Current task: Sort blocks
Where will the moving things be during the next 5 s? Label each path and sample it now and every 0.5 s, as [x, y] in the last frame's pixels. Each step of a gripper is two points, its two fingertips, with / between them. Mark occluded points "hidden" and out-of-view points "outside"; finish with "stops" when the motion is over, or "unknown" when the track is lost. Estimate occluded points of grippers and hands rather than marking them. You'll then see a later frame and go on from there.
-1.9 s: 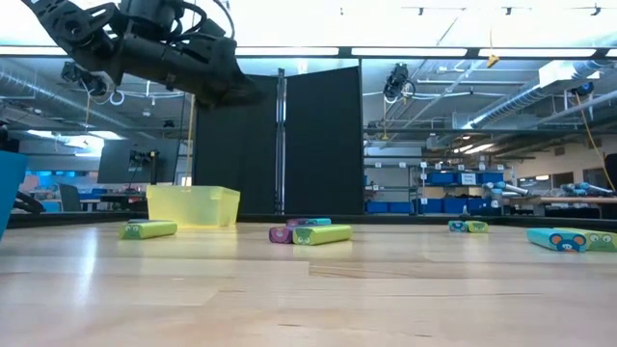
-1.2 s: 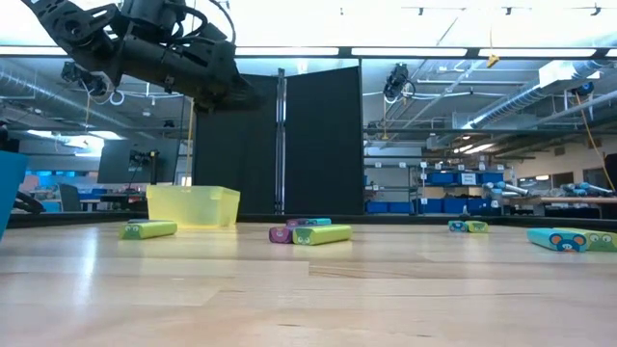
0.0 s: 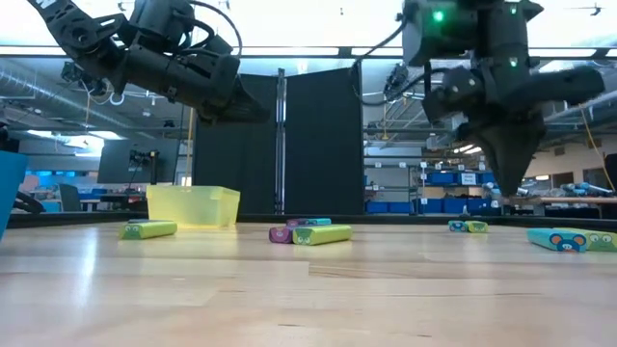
teal block: [556, 240] [556, 240] [517, 239] [481, 235] [446, 227] [408, 199] [370, 172] [350, 157] [346, 154] [343, 154] [340, 155]
robot's left gripper: [264, 118]/[270, 114] [264, 118]/[270, 114] [264, 118]/[270, 114] [264, 118]/[270, 114] [265, 122]/[269, 118] [265, 124]/[269, 119] [268, 125]/[270, 117] [304, 122]/[305, 115] [337, 140]/[340, 137] [338, 141]/[340, 141] [333, 146]/[334, 146]
robot's right gripper: [516, 195]/[515, 195] [550, 223]/[549, 223] [517, 231]/[517, 231] [440, 194]/[436, 195] [469, 220]/[441, 218] [476, 239]/[456, 237] [398, 183]/[392, 182] [368, 167]/[365, 166] [366, 166]/[363, 165] stops

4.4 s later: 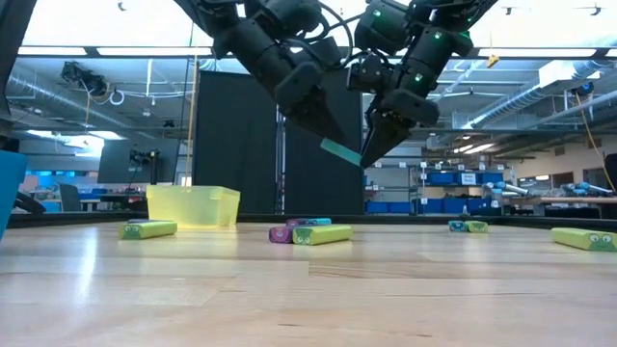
teal block: [343, 153] [341, 155] [338, 157] [339, 156] [339, 155] [339, 156] [320, 153] [270, 147] [238, 170] [210, 200] [199, 220]
robot's left gripper: [339, 141]/[341, 140] [334, 145]/[335, 145] [330, 148]/[332, 148] [322, 155]/[322, 156] [330, 150]/[331, 148] [339, 159]/[341, 159] [331, 157]/[332, 158] [276, 149]/[280, 150] [200, 177]/[206, 177] [189, 206]/[195, 208] [199, 198]/[214, 200]
robot's right gripper: [364, 165]/[361, 164] [362, 164]/[360, 163] [360, 162]/[358, 161] [360, 162]/[358, 161] [361, 162]/[358, 162] [361, 162]/[358, 162] [357, 160]/[355, 159] [368, 141]/[367, 139] [368, 138]/[368, 138] [368, 140]/[368, 140] [378, 144]/[378, 144]

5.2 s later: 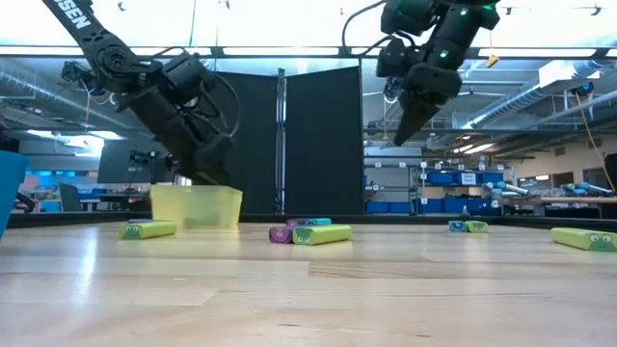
robot's left gripper: [216, 188]/[230, 188] [246, 164]/[258, 163] [253, 156]/[264, 154] [258, 151]/[269, 148] [264, 158]/[265, 152] [277, 164]/[284, 159] [287, 204]/[304, 203] [284, 211]/[304, 208] [288, 199]/[309, 195] [284, 218]/[305, 216] [280, 224]/[300, 224]
robot's right gripper: [398, 145]/[398, 145] [439, 147]/[439, 148] [449, 186]/[449, 187] [446, 186]/[447, 188] [396, 163]/[397, 165] [387, 159]/[388, 161] stops

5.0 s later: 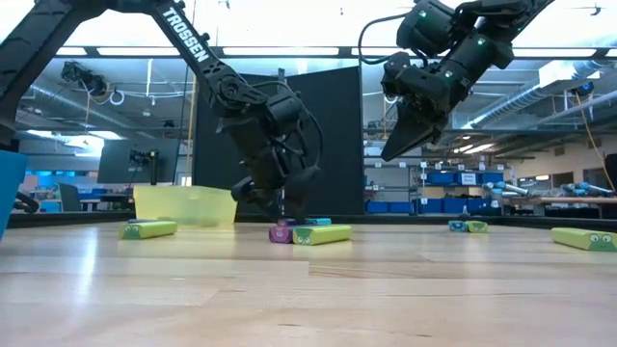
purple block: [293, 224] [291, 224] [292, 165] [223, 107] [81, 80] hidden hidden hidden hidden hidden hidden
robot's left gripper: [280, 224]/[300, 224] [281, 223]/[288, 224] [283, 168]/[289, 168] [233, 108]/[238, 103] [47, 54]/[43, 32] outside outside outside [136, 147]/[147, 147] [139, 198]/[155, 207] [109, 229]/[110, 237]
robot's right gripper: [384, 156]/[385, 158] [384, 157]/[385, 158] [384, 157]/[385, 158] [382, 154]/[383, 155] [378, 145]/[378, 147] [375, 142]/[375, 144] [374, 140]/[375, 142] [377, 126]/[380, 130] [382, 118]/[389, 121] [376, 160]/[386, 161] [375, 161]/[384, 162]

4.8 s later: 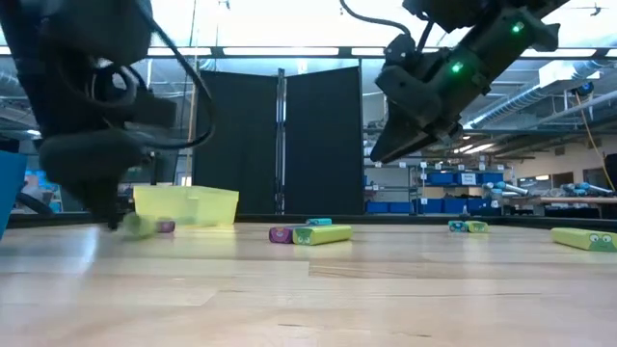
green block: [138, 227] [149, 231] [153, 232] [153, 232] [148, 232] [157, 232] [160, 232] [161, 232] [162, 232] [166, 232] [182, 233]
blue plastic bin: [4, 193] [4, 193] [4, 193] [4, 193] [7, 175] [11, 168] [12, 178] [13, 190] [14, 200] stops
robot's left gripper: [110, 216]/[115, 228] [138, 210]/[137, 211] [145, 196]/[133, 200] [168, 193]/[132, 204] [170, 225]/[136, 232] [179, 222]/[146, 231] [189, 192]/[156, 202] [205, 167]/[173, 178] [189, 196]/[170, 198] [166, 217]/[164, 218] [197, 212]/[196, 212]
robot's right gripper: [374, 160]/[384, 162] [376, 161]/[385, 163] [378, 163]/[384, 165] [378, 164]/[385, 166] [379, 164]/[385, 166] [379, 164]/[385, 166] [379, 165]/[385, 167] [380, 165]/[386, 167] [380, 166]/[386, 168] [386, 170]/[388, 171] [387, 170]/[388, 171]

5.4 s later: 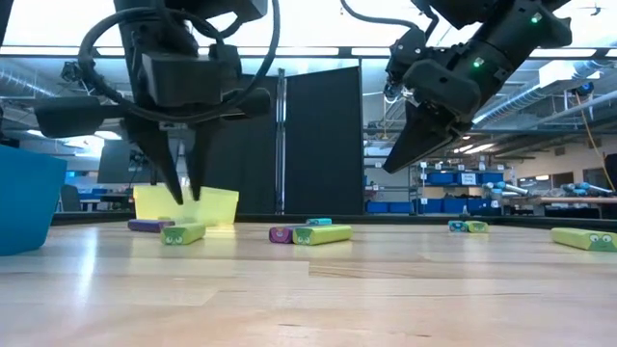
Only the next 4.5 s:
green block: [182, 233] [182, 233] [184, 233] [186, 233] [186, 233] [185, 233] [184, 233] [218, 202] [278, 111] [298, 45]
robot's left gripper: [193, 198]/[179, 201] [212, 201]/[179, 208] [216, 218]/[185, 224] [214, 193]/[191, 196] [200, 206]/[182, 206] [206, 210]/[176, 210] [208, 238]/[173, 240] [222, 215]/[205, 219] [284, 117]/[278, 122] [307, 31]/[303, 24]
robot's right gripper: [389, 170]/[391, 170] [390, 171]/[392, 171] [392, 172]/[393, 173] [393, 173]/[394, 174] [398, 177]/[399, 177] [399, 178]/[400, 178] [402, 179]/[402, 180] [401, 176]/[401, 176] [371, 113]/[372, 114] outside/[338, 4]

